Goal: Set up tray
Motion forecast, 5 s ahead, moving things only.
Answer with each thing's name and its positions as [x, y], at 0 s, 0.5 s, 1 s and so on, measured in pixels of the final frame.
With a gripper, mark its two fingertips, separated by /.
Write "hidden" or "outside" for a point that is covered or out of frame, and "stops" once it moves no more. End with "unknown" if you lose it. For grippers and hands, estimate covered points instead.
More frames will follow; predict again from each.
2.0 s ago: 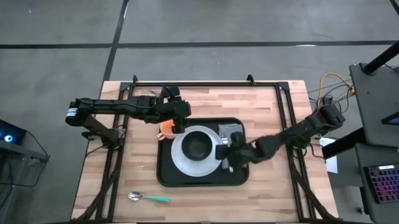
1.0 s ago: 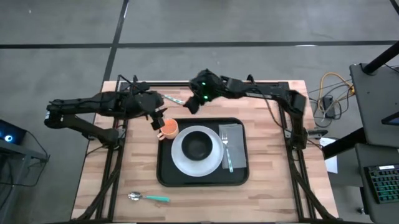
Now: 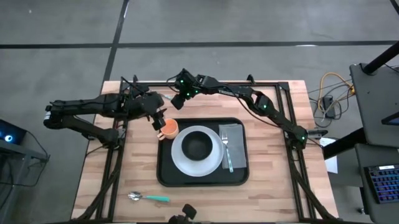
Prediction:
knife with teal handle: [167, 97] [167, 97] [167, 97] [167, 97] [167, 97] [167, 97] [167, 97] [167, 97] hidden hidden [152, 105]
robot's left gripper: [163, 100]/[167, 107] [164, 102]/[167, 110] [162, 101]/[164, 109] [156, 93]/[156, 100] [172, 89]/[172, 95] [176, 94]/[174, 99] [180, 97]/[177, 102] [181, 100]/[179, 105] [180, 102]/[180, 103] [184, 99]/[184, 100] [175, 124]/[174, 124]
robot's right gripper: [174, 100]/[177, 97] [176, 99]/[178, 96] [185, 104]/[188, 100] [203, 109]/[205, 105] [210, 120]/[212, 116] [211, 129]/[213, 126] [212, 134]/[213, 131] [213, 135]/[213, 132] [213, 137]/[214, 134] [236, 104]/[238, 102] [233, 97]/[235, 96]

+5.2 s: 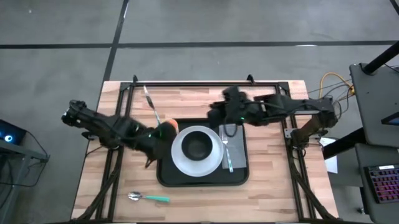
knife with teal handle: [152, 105] [152, 111] [157, 110] [162, 110] [167, 113] [184, 113] [218, 109] [225, 108] stops
robot's left gripper: [167, 133]/[166, 134] [162, 137]/[161, 137] [166, 139]/[165, 139] [169, 134]/[168, 134] [171, 135]/[170, 135] [174, 134]/[172, 134] [173, 133]/[173, 133] [174, 126]/[174, 126] [171, 121]/[171, 121] stops
robot's right gripper: [212, 105]/[214, 104] [183, 104]/[184, 103] [176, 109]/[178, 108] [163, 115]/[164, 114] [162, 115]/[162, 114] [163, 114]/[163, 114] [165, 112]/[165, 112] [201, 102]/[201, 102] [216, 107]/[220, 103] [220, 111]/[225, 107] [224, 110]/[228, 107]

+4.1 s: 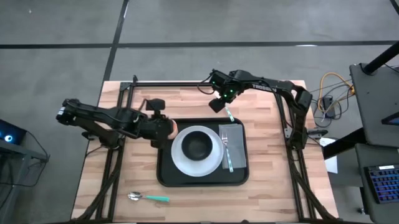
knife with teal handle: [225, 108] [225, 108] [225, 108] [225, 108] [224, 108] [222, 110] [228, 125] [231, 141] [232, 148] stops
robot's right gripper: [218, 107]/[223, 103] [221, 111]/[226, 108] [225, 111]/[229, 108] [223, 113]/[227, 111] [226, 114]/[227, 113] [223, 111]/[224, 110] [233, 129]/[234, 129] [230, 150]/[231, 150] [233, 156]/[234, 156] [234, 159]/[235, 158] [232, 160]/[236, 160]

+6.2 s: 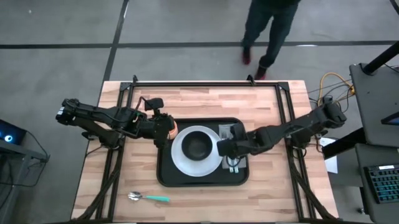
robot's left gripper: [173, 119]/[173, 119] [173, 121]/[173, 121] [161, 126]/[161, 129] [153, 145]/[152, 148] [142, 164]/[141, 167] [143, 164]/[142, 167] [153, 167]/[152, 171] [164, 177]/[163, 183] [155, 192]/[154, 199] [153, 192]/[152, 199] [150, 197]/[150, 203]
robot's right gripper: [223, 143]/[228, 142] [220, 135]/[225, 133] [219, 136]/[224, 133] [219, 136]/[224, 133] [219, 134]/[224, 131] [219, 135]/[224, 131] [219, 138]/[224, 135] [228, 145]/[234, 139] [232, 151]/[237, 144] stops

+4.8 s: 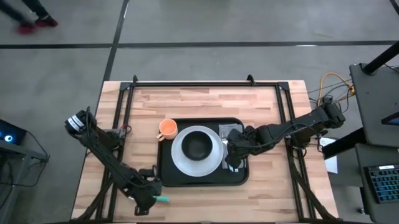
spoon with teal handle: [148, 197] [148, 197] [148, 197] [149, 197] [149, 196] [154, 189] [166, 172] [178, 157] [185, 150] [192, 143] [193, 144]
robot's left gripper: [151, 195]/[150, 202] [148, 195]/[147, 201] [147, 195]/[146, 201] [147, 194]/[147, 199] [149, 193]/[148, 198] [148, 194]/[148, 195] [152, 185]/[152, 186] [178, 150]/[178, 150] [187, 134]/[186, 135] [191, 134]/[191, 134] [193, 138]/[193, 138]
robot's right gripper: [231, 151]/[236, 144] [231, 151]/[236, 145] [231, 151]/[236, 145] [231, 152]/[236, 145] [231, 152]/[236, 144] [231, 151]/[236, 144] [234, 154]/[238, 147] [217, 152]/[221, 146] [207, 142]/[211, 137] [193, 148]/[196, 145] [191, 148]/[194, 145]

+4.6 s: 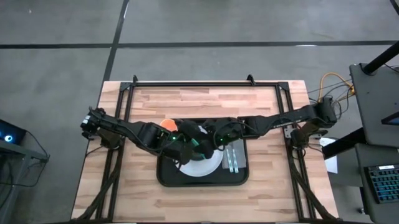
spoon with teal handle: [193, 142] [194, 143] [199, 141] [212, 139] [224, 141] [236, 143] [238, 147] [236, 152] stops
robot's left gripper: [191, 134]/[191, 135] [194, 138]/[193, 139] [194, 136]/[192, 138] [187, 111]/[186, 116] [182, 110]/[183, 116] stops
robot's right gripper: [192, 150]/[195, 146] [191, 148]/[194, 145] [193, 147]/[193, 146] [212, 136]/[212, 136] [230, 138]/[231, 138] [235, 144]/[235, 144] [234, 153]/[234, 154] [233, 154]/[236, 155] [235, 153]/[237, 154] [232, 159]/[234, 159] [227, 171]/[229, 170]

